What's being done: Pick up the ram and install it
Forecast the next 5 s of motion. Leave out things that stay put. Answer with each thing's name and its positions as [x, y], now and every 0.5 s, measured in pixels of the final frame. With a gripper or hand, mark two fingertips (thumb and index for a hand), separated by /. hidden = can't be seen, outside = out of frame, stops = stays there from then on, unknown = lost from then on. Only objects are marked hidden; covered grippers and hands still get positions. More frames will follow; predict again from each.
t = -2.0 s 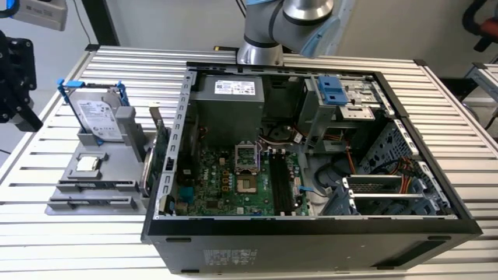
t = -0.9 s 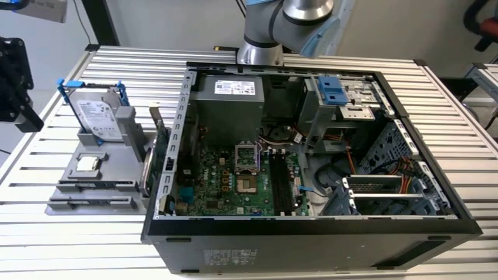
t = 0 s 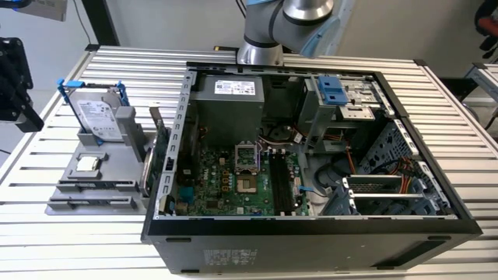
human hand on the left: outside outside outside outside outside outside [480, 18]/[468, 20] [454, 28]/[448, 33] [418, 16]/[412, 22] [395, 5]/[389, 12] [395, 5]/[388, 12]
gripper: [34, 126]/[34, 126] [35, 127]/[35, 127] [37, 126]/[37, 126] [38, 126]/[38, 126] [43, 106]/[24, 140] [45, 96]/[17, 146] [45, 96]/[17, 146] [46, 96]/[18, 146] [48, 98]/[18, 147] [48, 97]/[18, 147] [51, 99]/[22, 148]

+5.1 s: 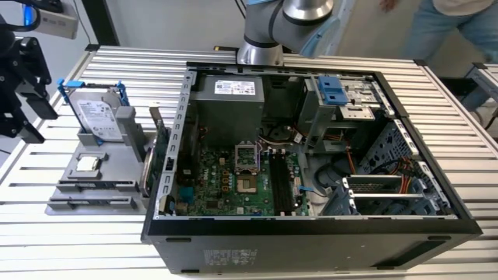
gripper: [52, 99]/[23, 149] [54, 103]/[27, 152] [56, 108]/[28, 156] [58, 113]/[30, 161] [60, 116]/[33, 164] [62, 119]/[35, 167] [62, 119]/[35, 167] [64, 122]/[38, 170] [66, 126]/[41, 173] [68, 129]/[43, 176] [70, 132]/[46, 179]

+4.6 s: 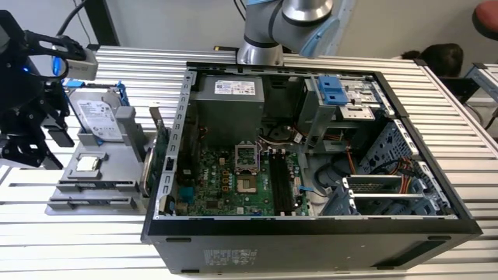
human hand on the left: outside outside outside outside [427, 58]/[423, 63] [448, 61]/[442, 69] outside outside outside outside outside
gripper: [68, 129]/[44, 176] [70, 132]/[46, 179] [72, 136]/[49, 182] [74, 139]/[52, 185] [76, 142]/[55, 188] [78, 146]/[58, 192] [80, 148]/[59, 194] [80, 149]/[60, 195] [83, 153]/[64, 198] [85, 157]/[67, 202] [88, 160]/[69, 205]

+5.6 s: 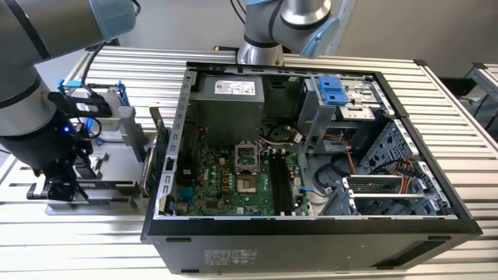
gripper: [90, 164]/[72, 208] [91, 167]/[74, 212] [93, 170]/[76, 214] [94, 172]/[77, 216] [95, 173]/[78, 217] [96, 175]/[80, 219] stops

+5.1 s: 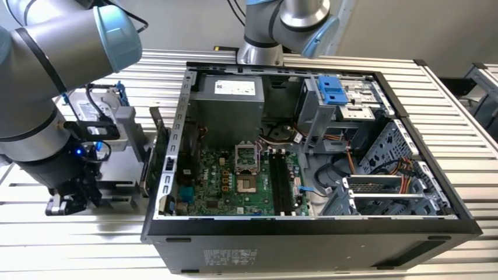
RAM stick: [90, 202] [90, 202] [90, 202] [90, 201] [90, 201] [90, 201] [89, 197] [86, 194] [84, 191] [83, 188] [82, 185]
gripper: [97, 178]/[81, 222] [97, 179]/[81, 222] [92, 202]/[92, 202] [92, 202]/[92, 202] [92, 202]/[92, 202] [91, 201]/[91, 201] [89, 198]/[89, 198] [86, 195]/[86, 195] [84, 192]/[84, 192] [82, 190]/[82, 190] [80, 187]/[80, 187]

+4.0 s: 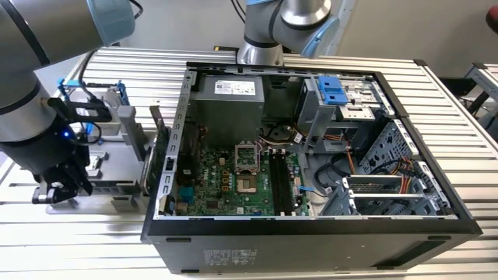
RAM stick: [84, 191] [83, 188] [82, 185] [81, 183] [79, 180] [77, 178] [75, 175] [74, 173] [72, 170] [70, 167] [68, 164]
gripper: [84, 192]/[84, 192] [82, 190]/[82, 190] [80, 187]/[80, 187] [78, 183]/[78, 183] [75, 180]/[75, 180] [72, 177]/[72, 177] [71, 175]/[71, 175] [69, 172]/[69, 172] [67, 169]/[67, 169] [64, 166]/[64, 166] [62, 164]/[62, 164]

